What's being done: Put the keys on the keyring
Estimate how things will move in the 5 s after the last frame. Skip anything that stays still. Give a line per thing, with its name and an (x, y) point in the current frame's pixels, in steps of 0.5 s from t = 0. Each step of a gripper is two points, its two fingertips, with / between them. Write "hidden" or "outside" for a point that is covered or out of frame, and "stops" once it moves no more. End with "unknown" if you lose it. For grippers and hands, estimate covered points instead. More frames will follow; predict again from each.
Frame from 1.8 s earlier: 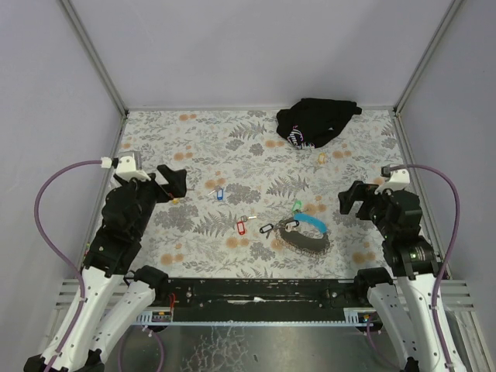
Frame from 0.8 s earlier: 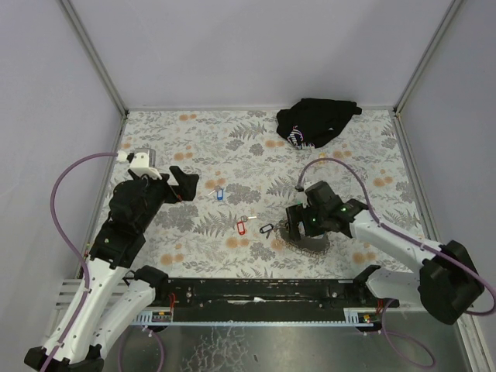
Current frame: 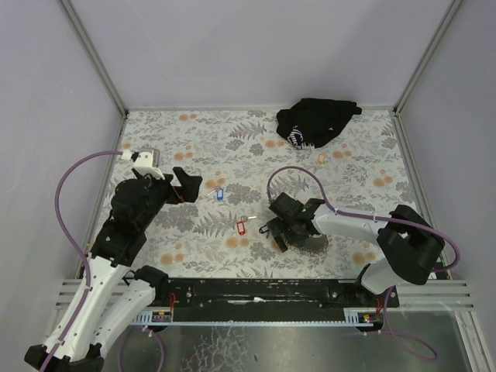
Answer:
robot's left gripper: (177, 176)/(204, 178) (180, 177)/(206, 180) (193, 181)/(217, 186) (210, 189)/(230, 192) (228, 204)/(245, 202) (244, 216)/(257, 213) (249, 222)/(262, 221) (248, 226)/(257, 225) (248, 232)/(257, 231) stops
robot's right gripper: (284, 247)/(305, 235) (283, 247)/(304, 233) (279, 245)/(299, 232) (282, 242)/(303, 231) (285, 240)/(299, 232) (280, 233)/(292, 226) (280, 236)/(289, 230) (275, 234)/(282, 230) (273, 223)/(279, 220) (269, 231)/(277, 224) (274, 228)/(278, 224)

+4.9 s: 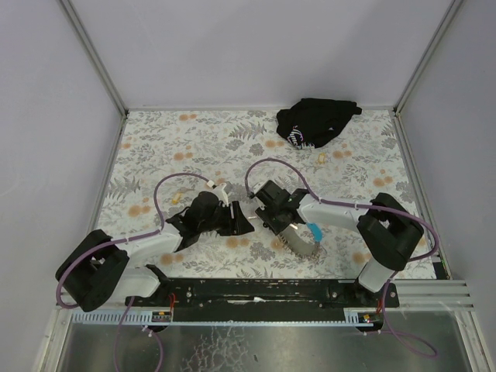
large metal keyring with blue handle: (300, 236) (300, 235) (300, 234) (300, 234) (297, 235) (294, 235) (291, 234) (288, 234) (288, 235) (289, 234) (283, 233)
key with black tag: (267, 223) (268, 221) (269, 220) (269, 219) (268, 218) (266, 217) (263, 216) (261, 215) hidden hidden hidden
robot's left gripper: (246, 230)/(255, 230) (248, 233)/(257, 233) (254, 234)/(262, 235) (255, 233)/(262, 234) (256, 233)/(263, 233) (261, 227)/(266, 229) (261, 219)/(264, 222) (264, 219)/(265, 222) (267, 220)/(268, 222) stops
robot's right gripper: (274, 230)/(279, 225) (279, 220)/(281, 219) (276, 221)/(280, 219) (276, 226)/(280, 223) (276, 226)/(277, 226) (273, 224)/(273, 224) (271, 219)/(271, 219) (270, 220)/(270, 220) (269, 221)/(269, 221) (271, 221)/(271, 221) (273, 210)/(275, 207)

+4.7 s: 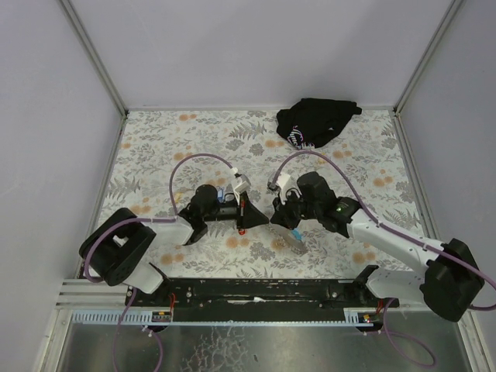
large metal keyring with blue handle: (289, 234) (279, 232) (279, 229) (277, 228) (277, 233) (272, 226) (268, 222) (264, 222) (266, 222) (269, 222) (270, 222)
robot's left gripper: (270, 221)/(270, 221) (269, 214)/(269, 214) (270, 207)/(270, 207) (270, 208)/(270, 208) (270, 208)/(271, 209) (264, 200)/(266, 204) (264, 202)/(267, 208) (271, 202)/(275, 208) (274, 206)/(276, 210) (271, 216)/(272, 219) (273, 201)/(274, 205)
robot's right gripper: (271, 220)/(272, 219) (274, 209)/(276, 206) (273, 210)/(275, 206) (271, 209)/(272, 207) (273, 210)/(273, 210) (275, 200)/(275, 200) (280, 204)/(280, 204) stops

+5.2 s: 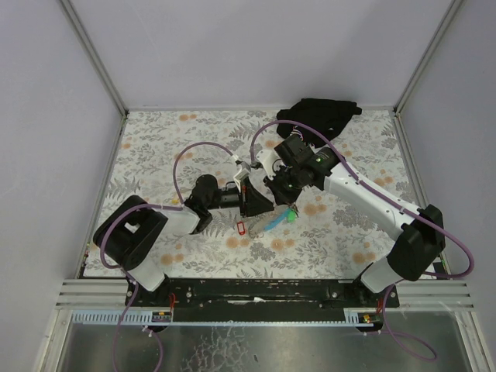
key with black tag: (295, 210) (291, 209) (290, 215) (288, 211) (288, 212) (286, 214) (278, 209) (269, 203) hidden hidden hidden
robot's right gripper: (278, 203)/(278, 203) (276, 203)/(276, 203) (275, 205)/(275, 205) (274, 206)/(274, 206) (272, 207)/(272, 207) (272, 207)/(272, 207) (270, 204)/(274, 196) (274, 208)/(277, 204) (270, 206)/(273, 202) (268, 208)/(268, 208) (271, 201)/(271, 201)

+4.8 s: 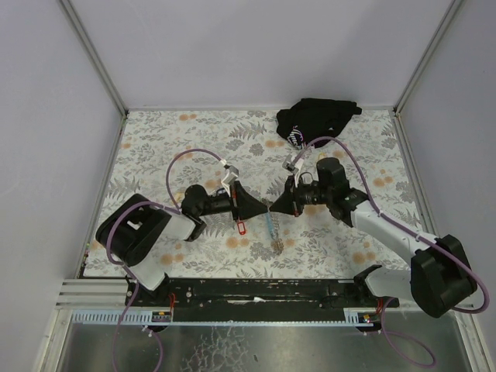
large metal keyring with blue handle: (274, 229) (282, 225) (289, 223) (288, 224) (287, 225) (283, 224) (282, 224) (282, 224) (281, 225) (282, 227) (278, 230)
robot's left gripper: (267, 206)/(267, 208) (266, 204)/(267, 209) (267, 205)/(268, 211) (269, 204)/(270, 210) (269, 205)/(270, 210) (267, 204)/(268, 209) (260, 197)/(261, 202) (264, 202)/(264, 206) (267, 204)/(267, 207) (269, 206)/(269, 207) (269, 207)/(269, 207)

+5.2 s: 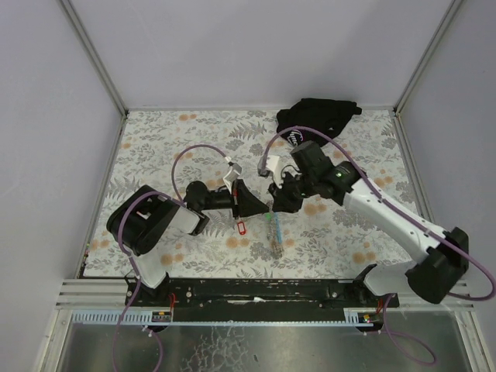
robot's right gripper: (273, 209)/(274, 207) (276, 214)/(278, 210) (271, 212)/(273, 209) (270, 209)/(270, 209) (270, 208)/(270, 208) (273, 211)/(273, 211) (273, 211)/(273, 211) (271, 212)/(271, 212) (272, 212)/(272, 212) (271, 206)/(274, 199) (293, 175)/(305, 169)

